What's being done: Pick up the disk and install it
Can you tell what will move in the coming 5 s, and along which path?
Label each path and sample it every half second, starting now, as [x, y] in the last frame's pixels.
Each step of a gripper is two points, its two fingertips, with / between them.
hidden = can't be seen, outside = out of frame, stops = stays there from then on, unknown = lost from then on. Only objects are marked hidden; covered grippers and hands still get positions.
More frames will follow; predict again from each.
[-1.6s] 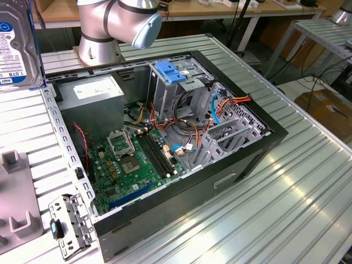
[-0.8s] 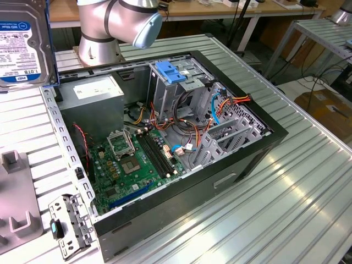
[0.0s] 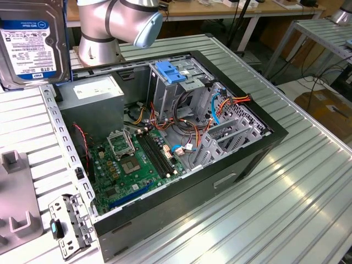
hard disk in blue caddy: [32, 43] [35, 43] [39, 44] [42, 44] [45, 45] [56, 44] [72, 43] [84, 43] [93, 44] [102, 45] [111, 46]
gripper: outside/[0, 31] [3, 20]/[5, 31] [4, 22]/[6, 32] [5, 23]/[8, 34] [14, 23]/[17, 34] [36, 22]/[39, 32] [52, 20]/[56, 30] [67, 19]/[72, 29] [82, 18]/[87, 27] [87, 18]/[92, 27] [92, 25]/[98, 35]

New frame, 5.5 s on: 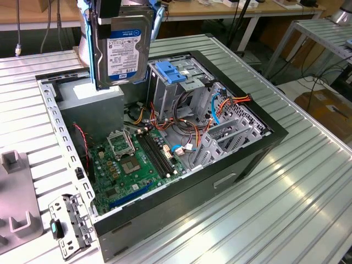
hard disk in blue caddy: [121, 48] [122, 48] [122, 48] [123, 48] [125, 50] [127, 53] [129, 55] [132, 58] [134, 60] [137, 63] [143, 64]
gripper: [100, 29]/[105, 39] [102, 29]/[108, 38] [102, 29]/[108, 38] [102, 30]/[108, 39] [104, 32]/[110, 41] [106, 34]/[112, 43] [109, 37]/[115, 47] [111, 40]/[117, 50] [114, 43]/[120, 54] [116, 46]/[123, 56] [123, 47]/[130, 57]

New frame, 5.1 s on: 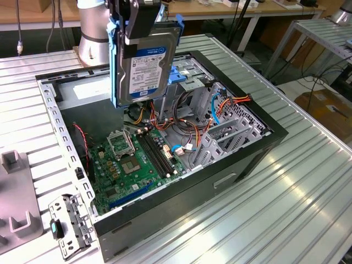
hard disk in blue caddy: [145, 64] [153, 64] [160, 65] [164, 69] [169, 73] [176, 74] [183, 75] [188, 80] [198, 81] [209, 81] [215, 80]
gripper: [125, 47]/[132, 57] [136, 46]/[143, 56] [141, 48]/[148, 58] [145, 52]/[153, 63] [150, 56]/[158, 67] [161, 55]/[169, 66] [166, 58]/[175, 69] [170, 62]/[179, 73] [181, 65]/[190, 76] [193, 63]/[203, 74] [200, 62]/[209, 73]

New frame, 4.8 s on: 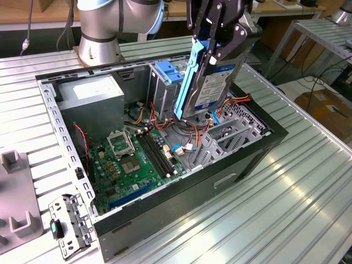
hard disk in blue caddy: [215, 80] [216, 79] [218, 80] [220, 80] [222, 81] [225, 82] [228, 85] [232, 88] [236, 92] [240, 95] [242, 98]
gripper: [199, 62]/[208, 73] [201, 62]/[210, 72] [201, 63]/[211, 73] [202, 63]/[211, 73] [202, 63]/[212, 73] [210, 65]/[219, 75] [214, 72]/[224, 82] [222, 73]/[232, 83] [229, 75]/[239, 84] [232, 79]/[242, 89] [235, 81]/[244, 91]

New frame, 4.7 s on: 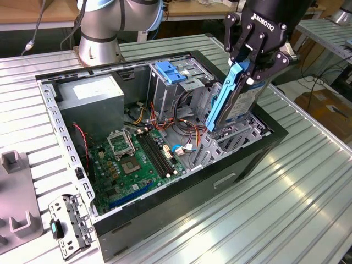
hard disk in blue caddy: [242, 97] [242, 98] [241, 100] [241, 102] [241, 103] [241, 103] [241, 104] [240, 105] [235, 115] [229, 124] [223, 137]
gripper: [233, 80]/[243, 90] [235, 82]/[245, 92] [235, 85]/[245, 95] [234, 86]/[244, 96] [234, 87]/[243, 96] [233, 87]/[243, 97] [233, 88]/[243, 98] [233, 89]/[242, 99] [232, 91]/[241, 101] stops

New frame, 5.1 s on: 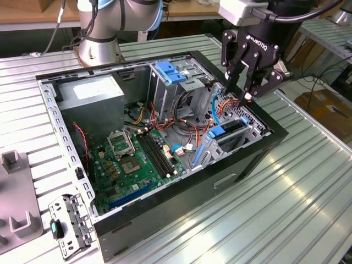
gripper: [230, 92]/[241, 104] [228, 96]/[239, 108] [228, 104]/[233, 109] [229, 110]/[229, 111] [226, 115]/[226, 115] [225, 117]/[225, 117] [225, 117]/[225, 117] [225, 117]/[225, 118] [238, 111]/[238, 111] [241, 108]/[242, 108] [248, 105]/[248, 105]

